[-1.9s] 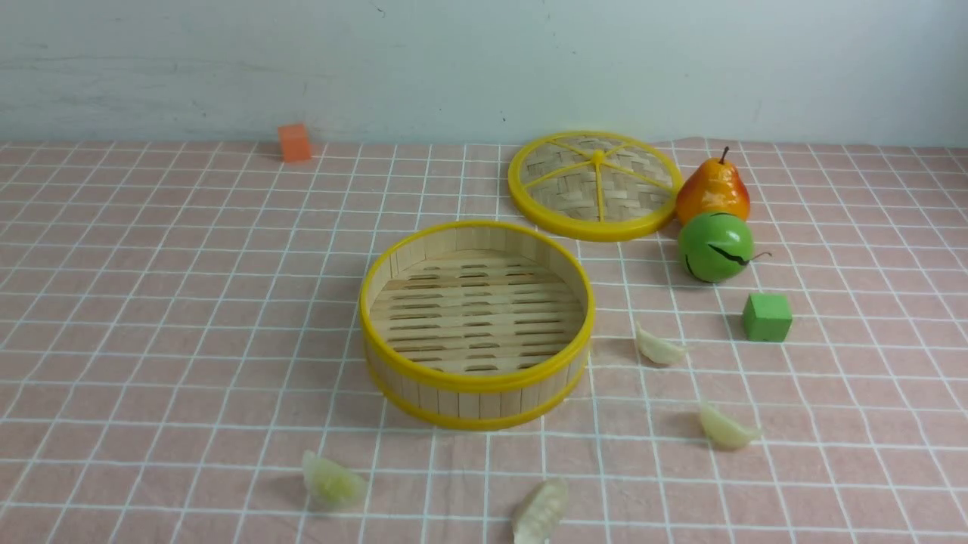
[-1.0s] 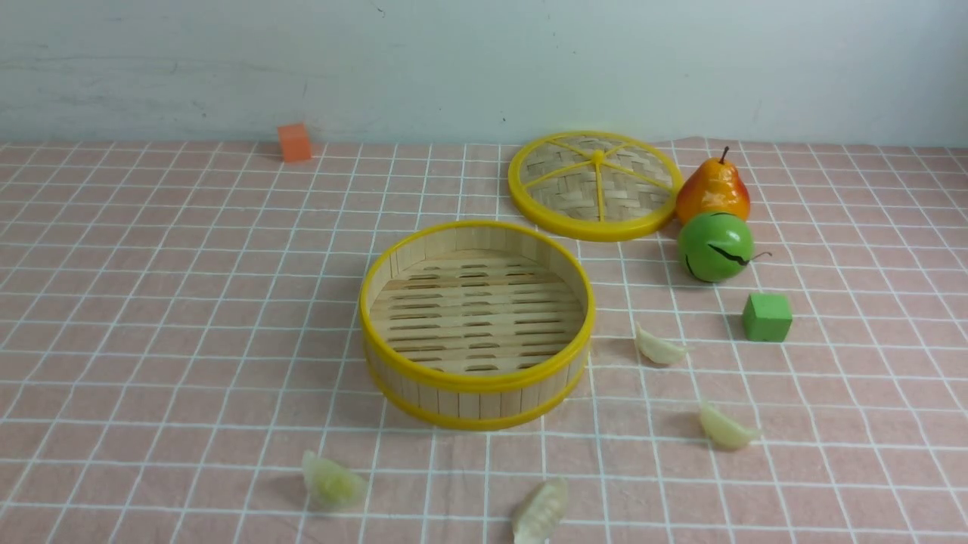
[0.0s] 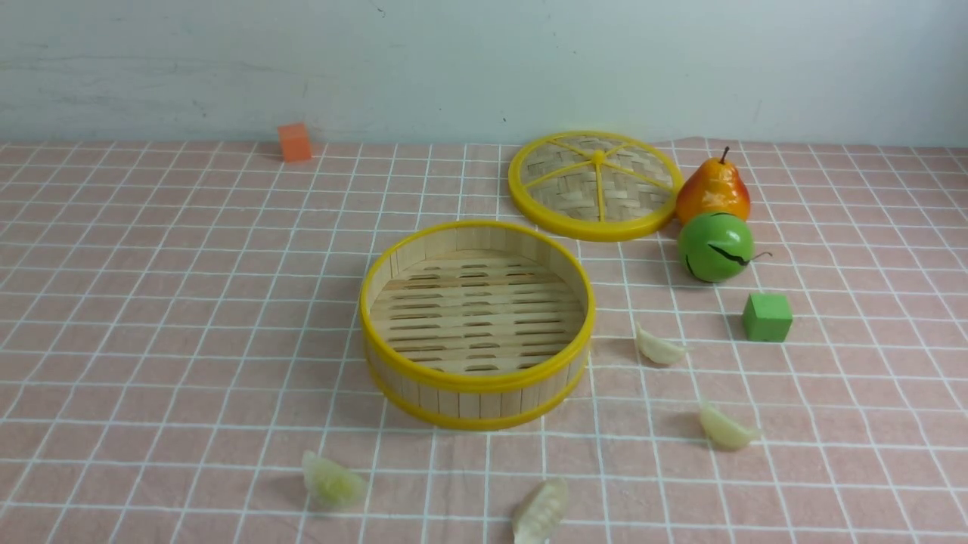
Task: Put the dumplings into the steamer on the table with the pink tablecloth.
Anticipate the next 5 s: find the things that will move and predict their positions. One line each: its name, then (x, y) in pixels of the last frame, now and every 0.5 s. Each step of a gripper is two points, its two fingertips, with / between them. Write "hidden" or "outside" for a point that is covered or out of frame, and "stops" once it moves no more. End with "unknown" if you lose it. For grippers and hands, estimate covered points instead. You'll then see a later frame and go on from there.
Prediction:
greenish dumpling: (333, 482) (333, 482) (333, 482) (333, 482) (333, 482) (333, 482) (333, 482) (333, 482) (333, 482) (335, 488) (372, 331)
robot's left gripper: outside outside outside outside outside outside/(77, 526) (66, 509)/(66, 509) (244, 482)/(284, 482) (302, 492)/(372, 468) (329, 481)/(363, 469) (346, 338)/(383, 335)
robot's right gripper: outside outside outside outside outside outside outside outside (841, 529)/(842, 527) (834, 524)/(836, 520) (829, 525)/(832, 521)

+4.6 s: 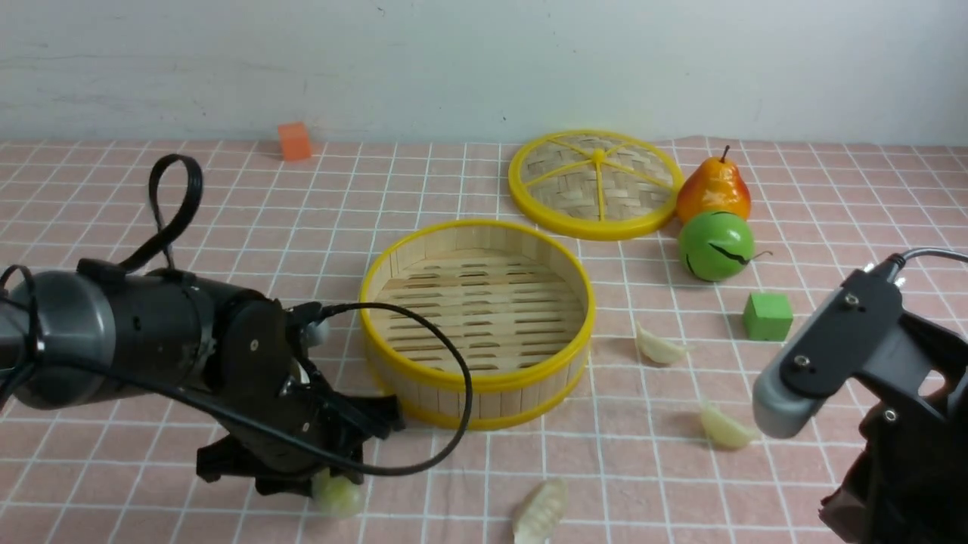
greenish dumpling: (336, 490) (381, 292) (426, 294) (463, 296) hidden hidden hidden hidden (464, 296) stops
white dumpling: (540, 512) (540, 512) (540, 512) (540, 512) (538, 513) (537, 514) (523, 488) (464, 350) (425, 274) (419, 290) (413, 305)
robot's left gripper: (326, 481)/(361, 472) (368, 287)/(405, 284) (466, 278)/(495, 277) (450, 278)/(501, 281) (501, 271)/(567, 287) (507, 452)/(565, 494) (521, 499)/(558, 524) (529, 329)/(555, 339) (406, 283)/(429, 286) (402, 304)/(441, 311) (352, 73)/(393, 74)
robot's right gripper: (834, 524)/(836, 520) (826, 531)/(829, 526) outside (877, 541)/(883, 533) (925, 470)/(935, 462) outside outside outside outside outside (876, 354)/(876, 354)

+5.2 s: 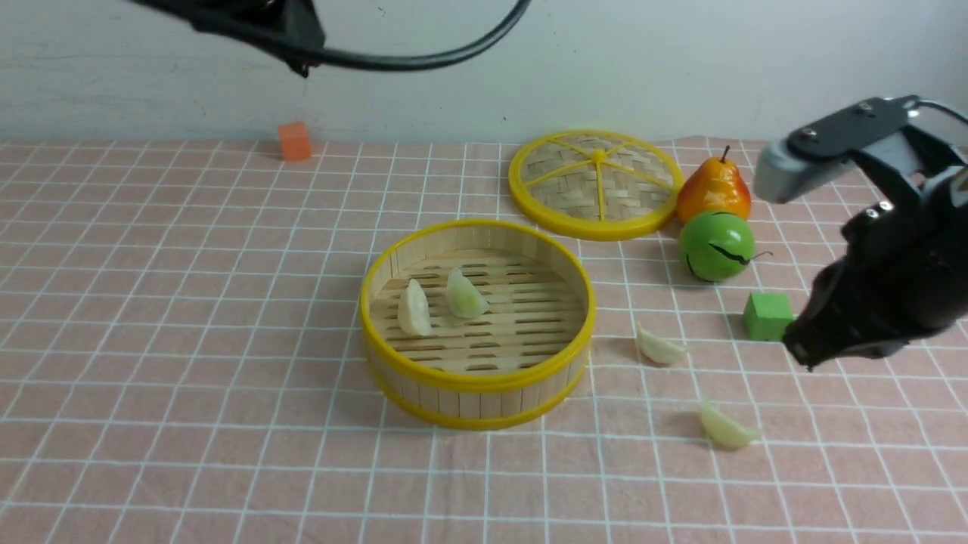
pale yellow dumpling: (726, 428) (727, 429) (731, 428) (681, 404) (519, 348) (475, 337) stops
white dumpling: (659, 348) (659, 348) (659, 348) (659, 348) (659, 348) (659, 348) (659, 348) (661, 349) (664, 351) (564, 300) (534, 323)
robot's left gripper: (309, 58)/(313, 58) (111, 363)/(111, 363) (56, 488)/(56, 488) (53, 493)/(53, 493) (53, 493)/(53, 493) (53, 493)/(53, 493) (53, 494)/(54, 494) (57, 484)/(60, 485) (57, 486)/(60, 486) (58, 480)/(62, 481) outside
robot's right gripper: (791, 348)/(791, 347) (728, 394)/(745, 380) (692, 446)/(728, 416) (675, 381)/(695, 366) (463, 324)/(483, 307) (463, 330)/(516, 289) (605, 262)/(645, 238) (644, 343)/(674, 322) (641, 357)/(659, 344) (534, 267)/(555, 253) (510, 327)/(554, 304)

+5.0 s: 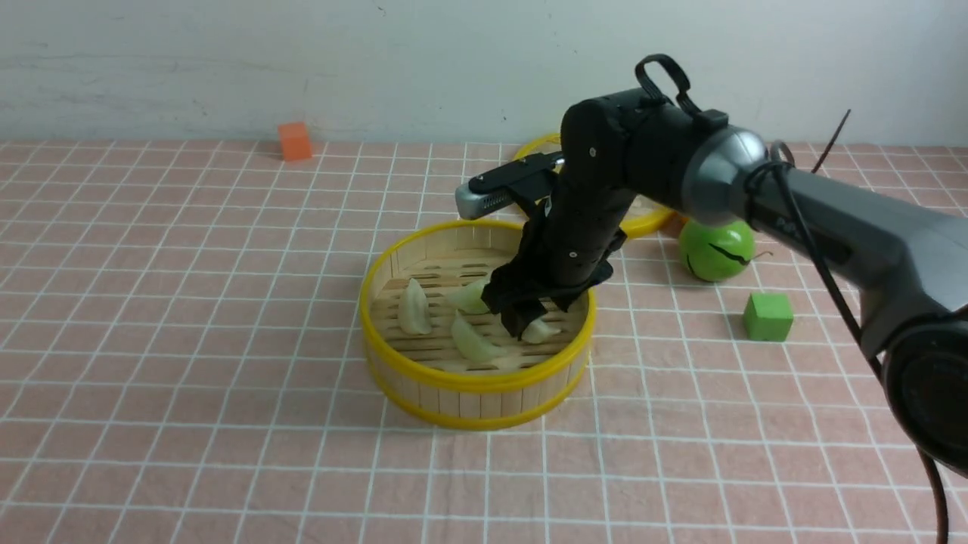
robot's right gripper: (510, 327)/(554, 304) (575, 147)/(593, 140) (726, 205)/(726, 205) (909, 346)/(910, 344) (918, 385)/(918, 385) outside outside stops

